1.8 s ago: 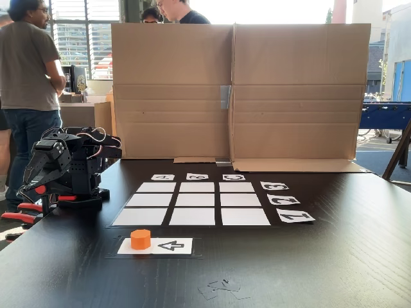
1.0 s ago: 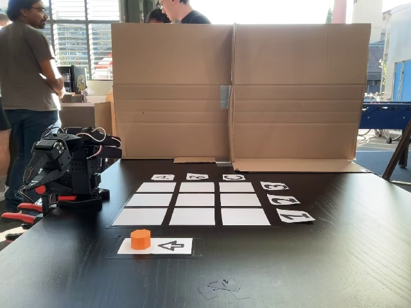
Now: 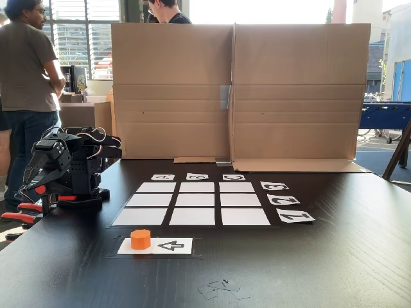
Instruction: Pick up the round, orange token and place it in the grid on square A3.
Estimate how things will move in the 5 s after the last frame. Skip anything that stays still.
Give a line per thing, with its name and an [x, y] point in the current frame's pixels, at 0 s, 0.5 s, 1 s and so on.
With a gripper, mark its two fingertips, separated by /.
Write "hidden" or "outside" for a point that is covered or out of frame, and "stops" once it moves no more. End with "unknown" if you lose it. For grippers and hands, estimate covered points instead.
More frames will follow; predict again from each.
black robot gripper: [24, 191]/[23, 186] [31, 184]/[30, 178] [46, 165]/[45, 161] [62, 157]/[62, 152] [77, 168]/[84, 162] [94, 190]/[116, 182] [116, 208]/[144, 201] [127, 222]/[159, 219] [128, 232]/[163, 230] [128, 235]/[159, 235] [126, 238]/[152, 239]

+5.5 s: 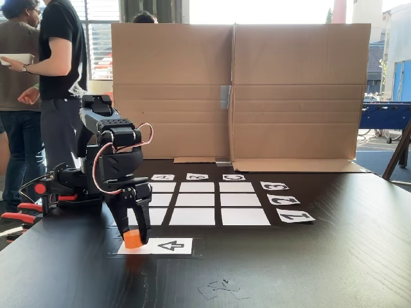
orange token: [133, 239] [140, 189] [151, 168] [154, 162] [150, 166] [150, 173] [152, 180] [157, 183] stops
black robot gripper: [125, 241]/[145, 244] [130, 196]/[153, 191] [143, 174]/[158, 166] [149, 167]/[158, 159] [148, 171]/[151, 164] [148, 177]/[149, 170] [151, 185]/[152, 178] [155, 188]/[157, 178] [162, 182]/[166, 168] [170, 172]/[176, 154] [178, 162]/[187, 139]

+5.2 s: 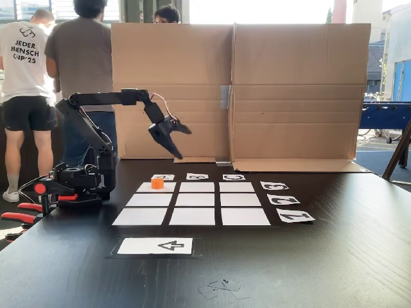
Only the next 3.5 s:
black robot gripper: [181, 158]/[191, 133] [113, 106]/[126, 95] [51, 90]/[60, 86] [18, 138]/[18, 131] [22, 180]/[22, 174] [22, 186]/[22, 181] stops

